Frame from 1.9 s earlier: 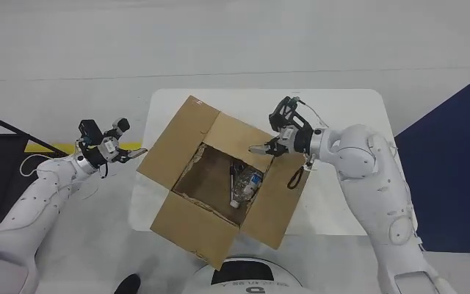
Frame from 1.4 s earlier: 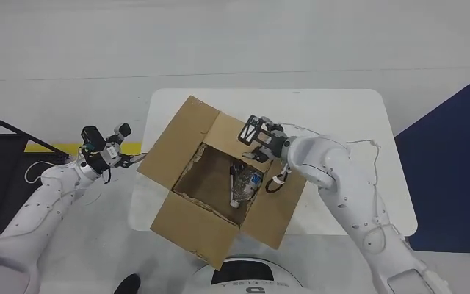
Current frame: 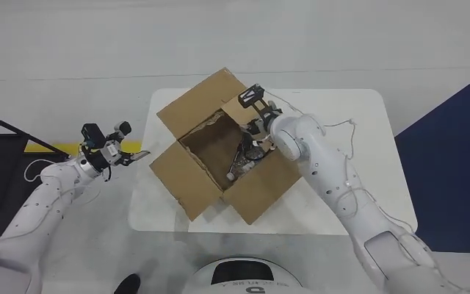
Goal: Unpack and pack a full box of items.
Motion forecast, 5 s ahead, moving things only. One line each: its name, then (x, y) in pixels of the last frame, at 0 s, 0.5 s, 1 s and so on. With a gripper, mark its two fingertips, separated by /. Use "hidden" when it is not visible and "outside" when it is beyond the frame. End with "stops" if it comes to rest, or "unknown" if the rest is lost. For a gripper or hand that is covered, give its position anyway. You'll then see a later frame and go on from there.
brown cardboard box: (231, 148) (233, 146) (235, 145) (237, 144) (238, 143) stops
robot's left gripper: (126, 121)/(149, 153) (131, 125)/(153, 154) (153, 117)/(169, 153) (163, 96)/(178, 138) (180, 95)/(194, 135) (183, 91)/(197, 130) (140, 90)/(165, 125) (151, 92)/(174, 125) (128, 85)/(157, 114) (155, 84)/(179, 115) (178, 83)/(194, 124)
robot's right gripper: (239, 129)/(272, 106) (234, 133)/(266, 107) (239, 127)/(274, 104) (265, 118)/(303, 102) (275, 126)/(313, 111) (243, 162)/(272, 125) (241, 161)/(266, 125) (249, 136)/(286, 106) (267, 132)/(305, 111) (275, 132)/(315, 115) (280, 134)/(317, 121)

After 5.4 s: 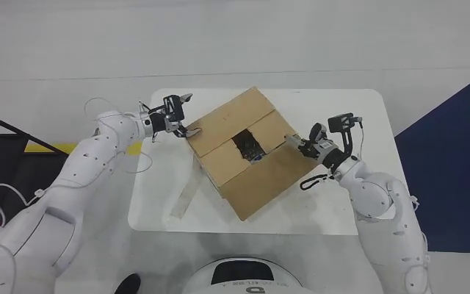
brown cardboard box: (245, 150) (245, 150) (243, 146) (241, 143) (240, 141) (240, 140) (243, 139) (246, 138) (248, 137) stops
robot's left gripper: (191, 92)/(202, 134) (194, 92)/(203, 135) (194, 92)/(203, 135) (194, 92)/(203, 135) (170, 92)/(187, 133) (171, 105)/(189, 143) (173, 106)/(193, 141) (183, 99)/(200, 135) (190, 93)/(205, 131) (172, 97)/(193, 132) (176, 115)/(198, 149)
robot's right gripper: (283, 139)/(312, 127) (306, 154)/(325, 155) (327, 145)/(304, 147) (272, 135)/(268, 133) (241, 135)/(260, 129) (252, 111)/(271, 112) (298, 108)/(312, 117) (297, 139)/(298, 141) (314, 146)/(314, 145) (295, 129)/(292, 123) (277, 114)/(287, 117)

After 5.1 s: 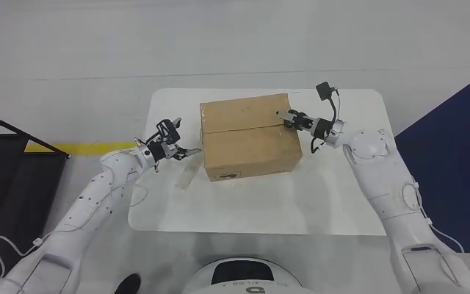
robot's left gripper: (179, 117)/(200, 151) (186, 106)/(211, 138) (180, 99)/(211, 129) (193, 83)/(221, 121) (212, 76)/(240, 123) (162, 94)/(198, 128) (166, 108)/(197, 137) (165, 92)/(195, 118) (181, 57)/(210, 93) (217, 78)/(234, 116) (229, 87)/(244, 126)

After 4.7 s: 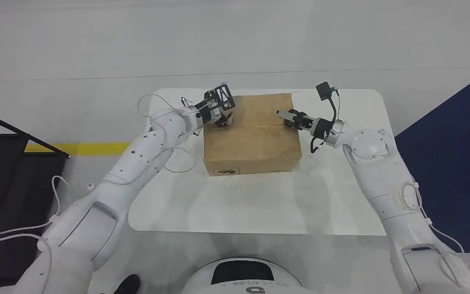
robot's left gripper: (222, 83)/(238, 120) (227, 87)/(244, 126) (227, 87)/(243, 126) (236, 81)/(251, 123) (261, 85)/(267, 128) (283, 81)/(285, 125) (243, 66)/(260, 108) (190, 93)/(216, 132) (182, 88)/(206, 126) (201, 89)/(219, 128) (203, 93)/(221, 131)
robot's right gripper: (277, 114)/(287, 117) (277, 114)/(287, 117) (277, 114)/(287, 117) (296, 111)/(302, 112) (356, 129)/(349, 129) (356, 135)/(348, 135) (316, 125)/(318, 129) (309, 116)/(314, 125) (303, 115)/(309, 123) (301, 117)/(307, 124) (302, 113)/(303, 115)

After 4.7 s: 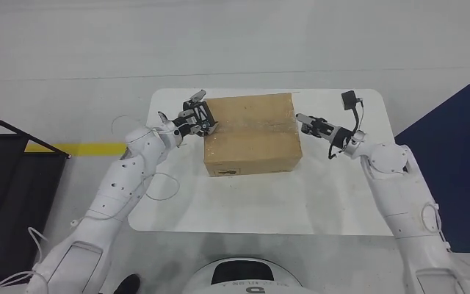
robot's right gripper: (297, 115)/(304, 122) (309, 112)/(309, 112) (310, 115)/(310, 116) (328, 97)/(336, 111) (278, 102)/(287, 111) (237, 119)/(237, 119) (227, 122)/(228, 122) (235, 123)/(235, 124) (249, 121)/(250, 122) (277, 117)/(277, 117) (295, 116)/(295, 116)

